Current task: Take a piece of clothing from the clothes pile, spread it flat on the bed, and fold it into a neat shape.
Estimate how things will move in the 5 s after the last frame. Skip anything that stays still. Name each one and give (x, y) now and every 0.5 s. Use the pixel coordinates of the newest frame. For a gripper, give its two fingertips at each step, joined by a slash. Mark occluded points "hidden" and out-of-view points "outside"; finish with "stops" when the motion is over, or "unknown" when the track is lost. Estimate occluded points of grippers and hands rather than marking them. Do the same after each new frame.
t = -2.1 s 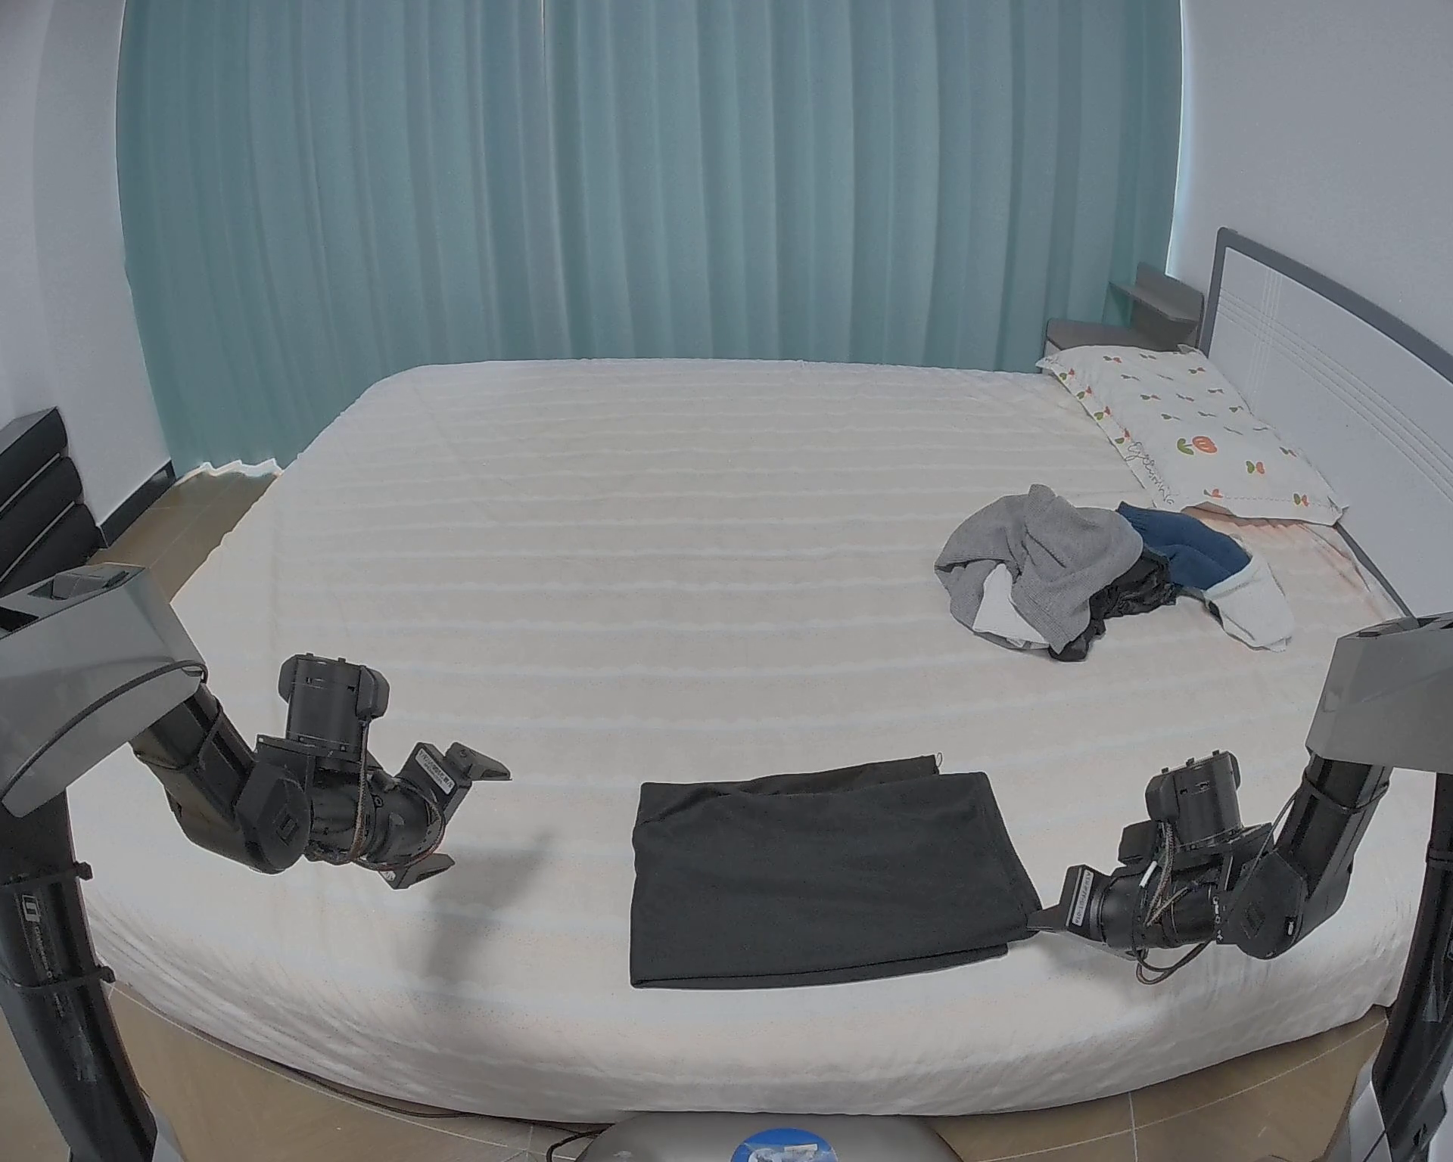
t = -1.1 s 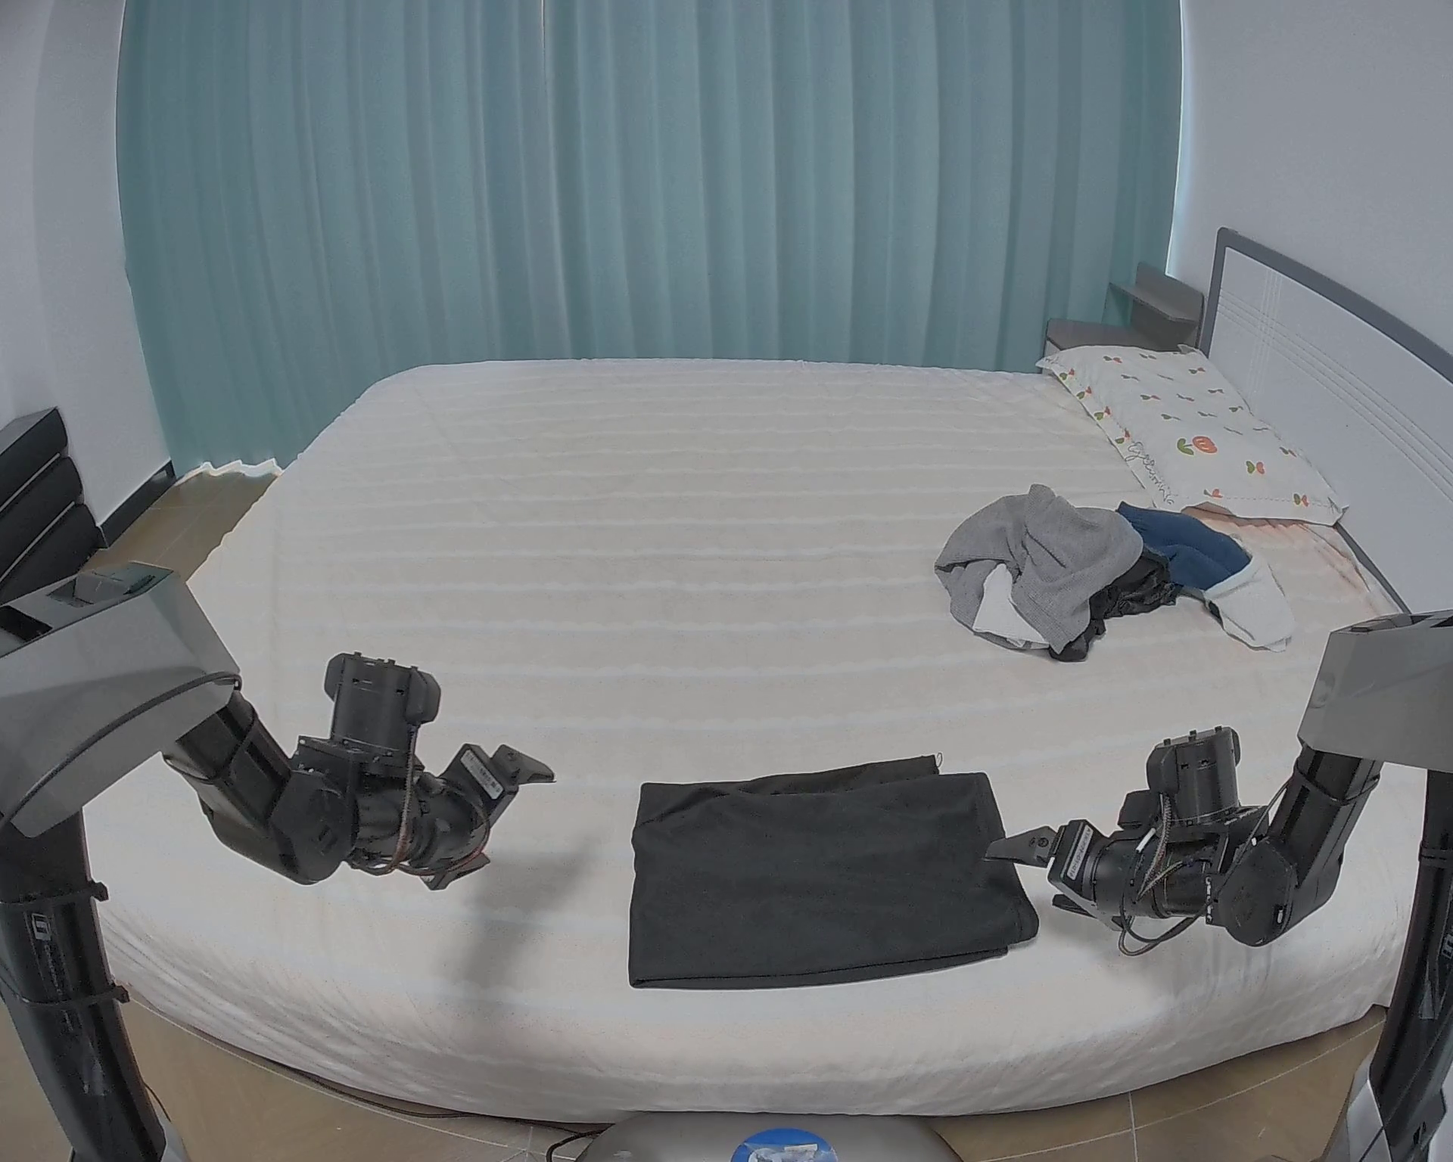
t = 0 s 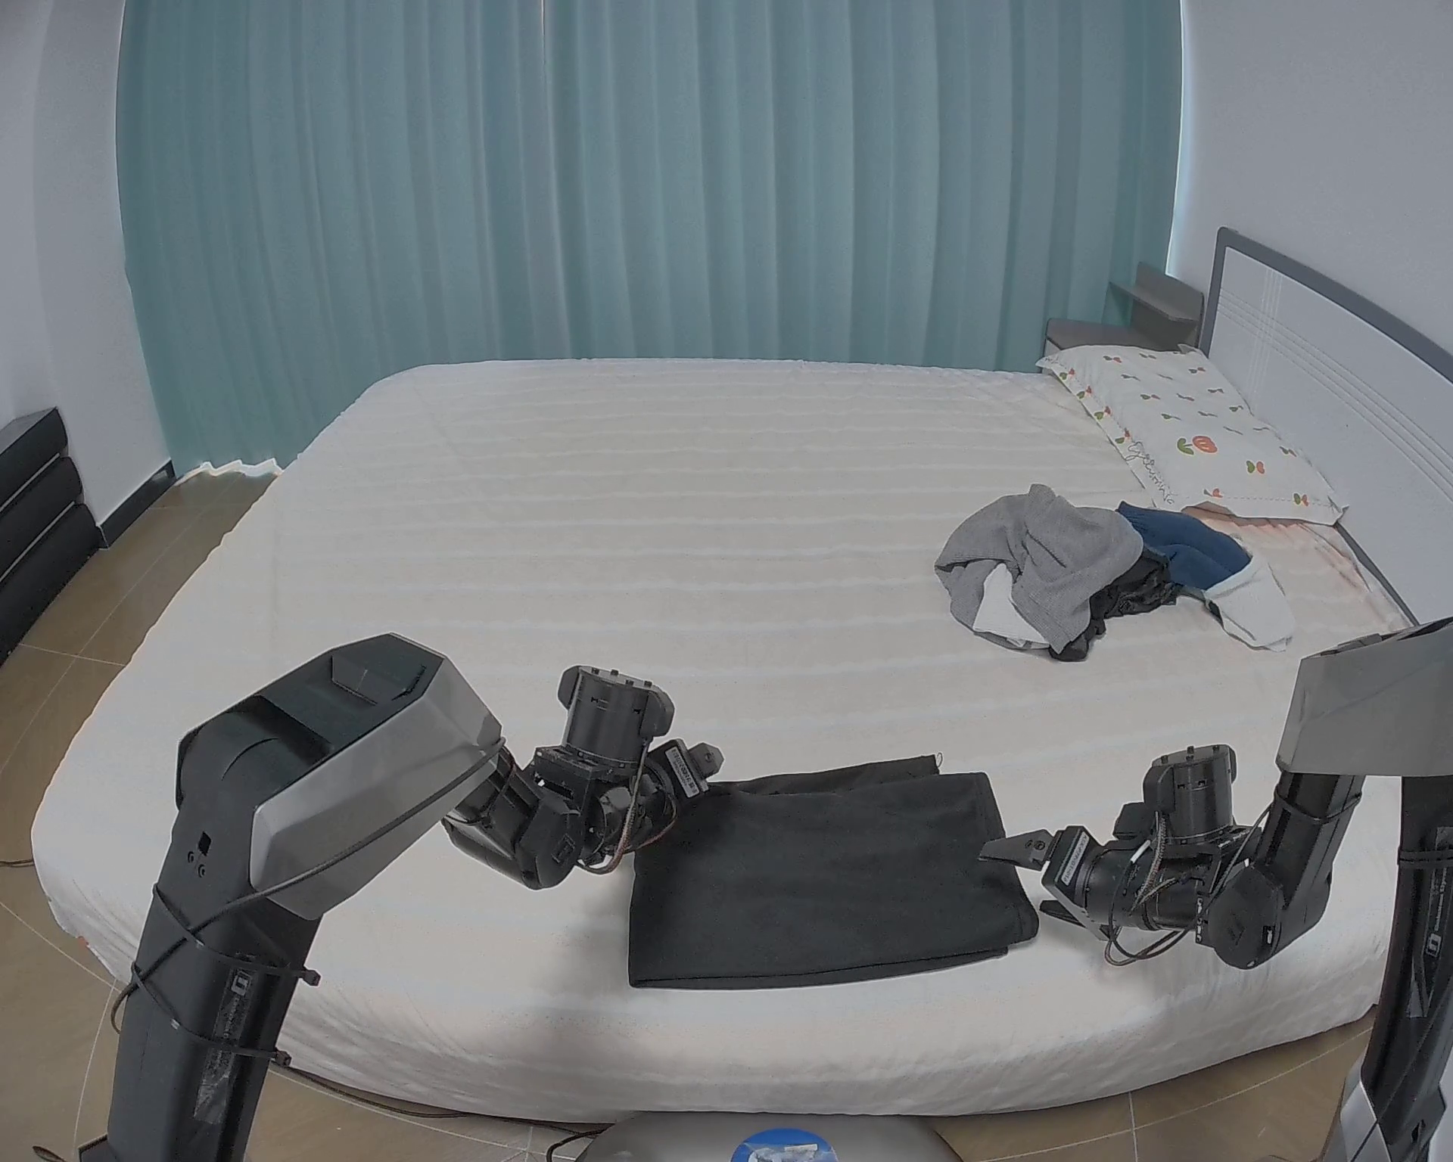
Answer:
robot's left gripper: (624, 804)/(709, 761) (652, 786)/(658, 782) (630, 781)/(634, 778) (593, 805)/(669, 754) (581, 804)/(656, 748) (579, 807)/(653, 751) (576, 808)/(650, 752) (575, 808)/(649, 750) (575, 808)/(649, 750) (572, 814)/(645, 753) (585, 850)/(669, 807)
robot's right gripper: (988, 841)/(1044, 894) (988, 842)/(1045, 895) (987, 845)/(1045, 897) (966, 857)/(1027, 904) (1007, 910)/(1012, 912) (1000, 901)/(1022, 911) (966, 794)/(1027, 833) (953, 755)/(986, 777) (979, 760)/(982, 763) (963, 730)/(1014, 771) (996, 765)/(1048, 815)

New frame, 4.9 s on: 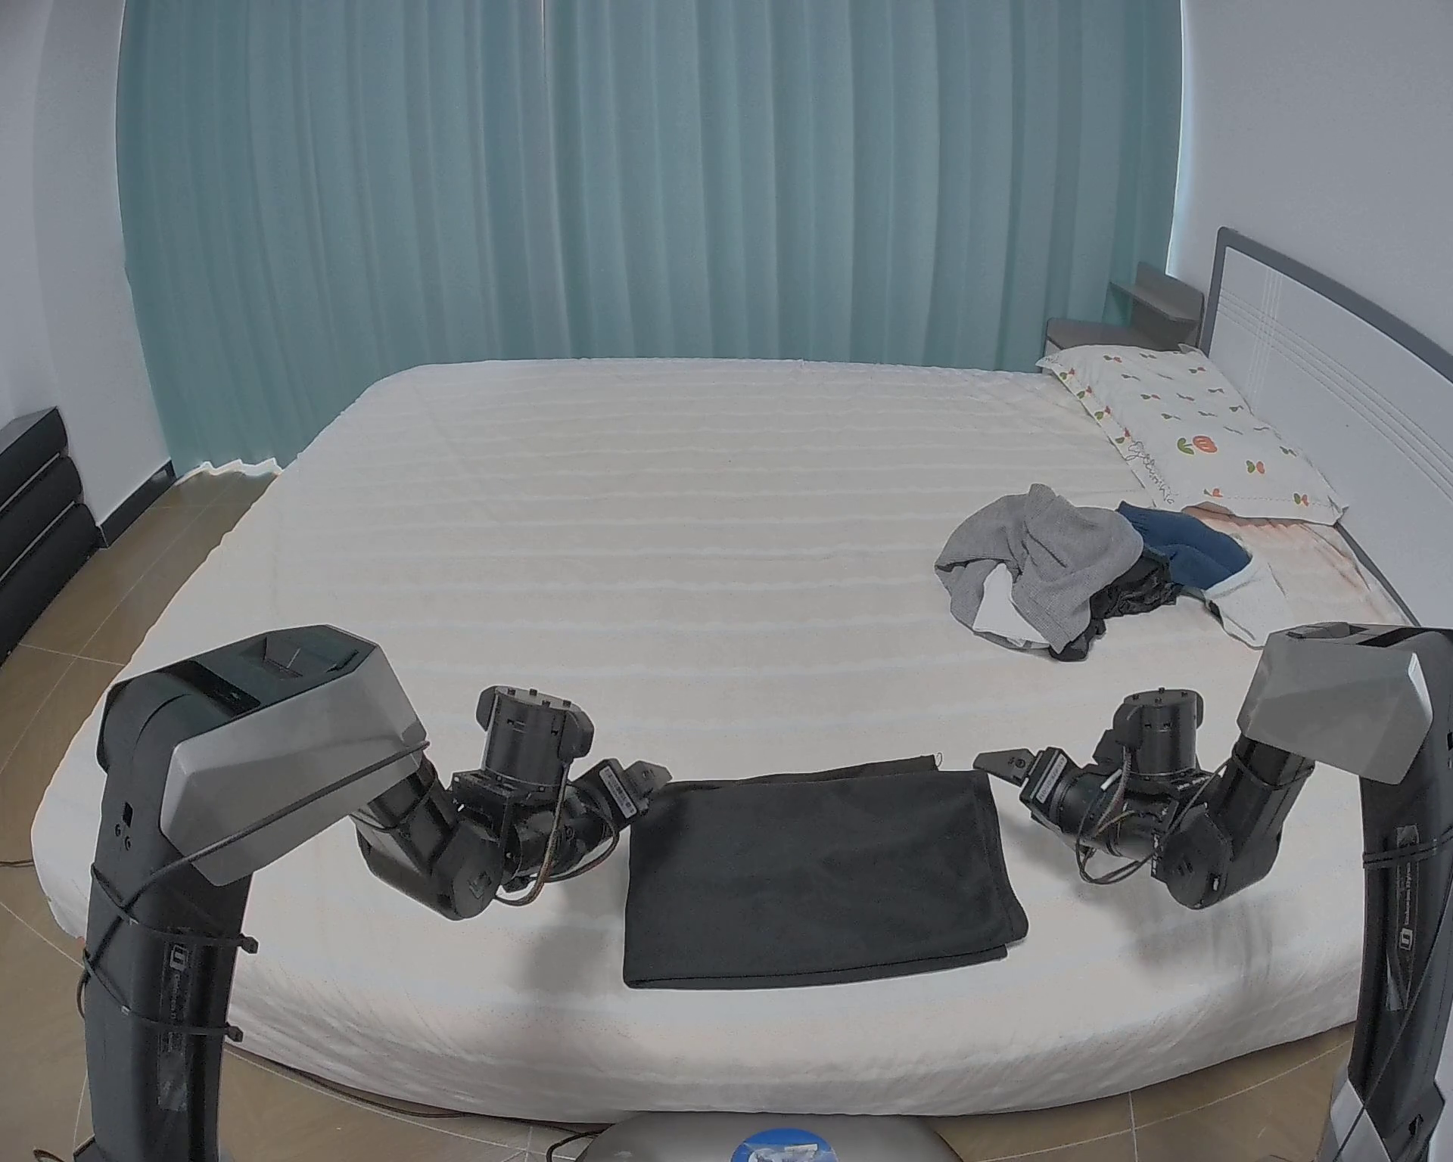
black folded trousers: (820, 876) (820, 876) (819, 876) (817, 876) (819, 876) (826, 877) (831, 884) (833, 887) (836, 889) (837, 898) (835, 906)
robot's left gripper: (584, 839)/(665, 790) (604, 869)/(693, 834) (614, 871)/(703, 840) (657, 864)/(664, 862) (653, 861)/(660, 858) (652, 858)/(659, 855) (650, 859)/(657, 856) (651, 862)/(658, 859) (649, 867)/(656, 865) (631, 884)/(679, 869) (609, 878)/(702, 842)
robot's right gripper: (988, 760)/(1041, 811) (990, 801)/(1042, 847) (987, 809)/(1040, 853) (988, 812)/(1041, 856) (989, 807)/(1040, 854) (989, 806)/(1039, 855) (982, 808)/(1032, 857) (979, 810)/(1030, 858) (979, 809)/(1030, 857) (980, 810)/(1031, 859) (991, 805)/(1041, 854)

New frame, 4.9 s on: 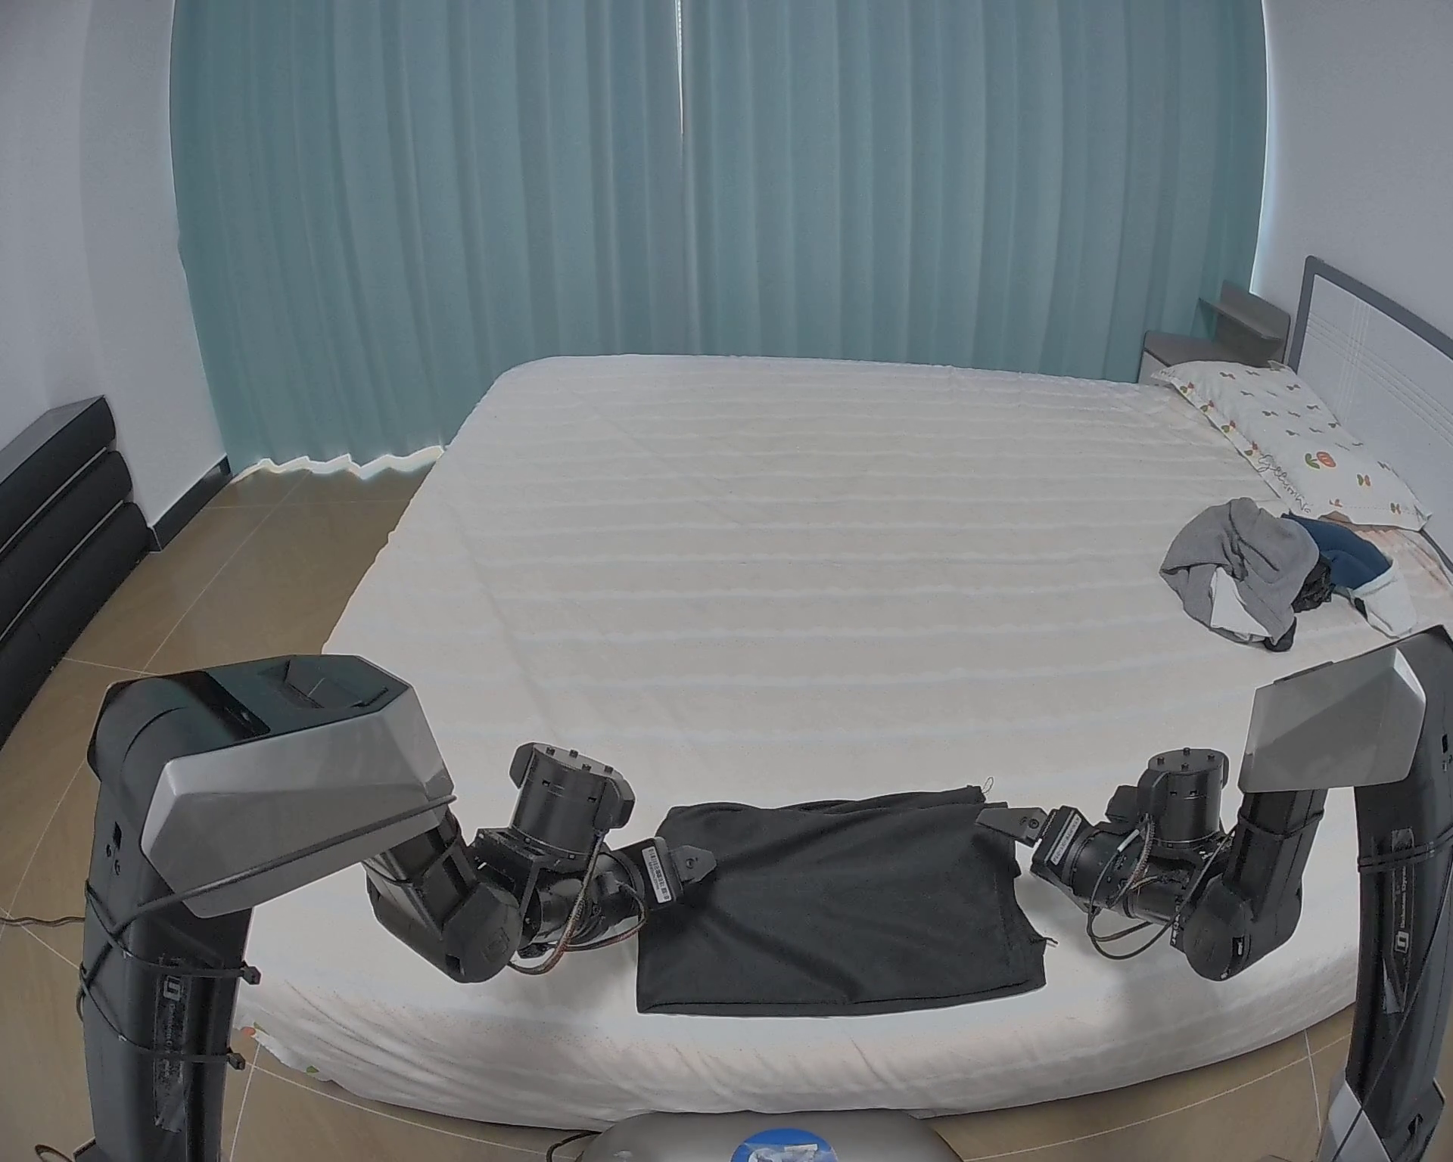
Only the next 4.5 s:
robot's left gripper: (609, 889)/(704, 858) (577, 824)/(673, 784) (441, 733)/(538, 683) (283, 686)/(384, 635) (92, 717)/(197, 698) outside/(39, 853) outside (32, 945)/(129, 990) (70, 969)/(171, 1023) (70, 969)/(171, 1023)
robot's right gripper: (988, 806)/(1038, 855) (1006, 823)/(1060, 872) (1092, 810)/(1153, 852) (1217, 784)/(1282, 811) (1311, 913)/(1376, 893) (1356, 979)/(1427, 941) (1374, 988)/(1449, 946) (1382, 958)/outside (1358, 983)/(1438, 929) (1359, 983)/(1438, 929)

